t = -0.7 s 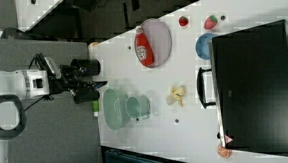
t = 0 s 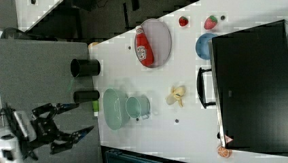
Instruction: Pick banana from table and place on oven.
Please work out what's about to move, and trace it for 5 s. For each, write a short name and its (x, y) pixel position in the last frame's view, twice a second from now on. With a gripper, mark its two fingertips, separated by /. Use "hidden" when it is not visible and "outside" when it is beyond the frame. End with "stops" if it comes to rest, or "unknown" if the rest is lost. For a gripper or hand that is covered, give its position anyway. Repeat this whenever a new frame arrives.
peeled toy banana: (176, 95) (176, 95) (176, 95) (176, 95) (175, 95) (174, 95) (168, 108) (166, 113) (169, 110) stops
black two-finger gripper: (79, 105)/(94, 127) (125, 97)/(137, 115) (151, 91)/(161, 107) (159, 91)/(167, 103) (164, 92)/(169, 100) (169, 93)/(171, 97) (149, 95)/(152, 99) (130, 91)/(133, 96) (109, 81)/(114, 87) (151, 86)/(158, 93) (193, 91)/(202, 99)

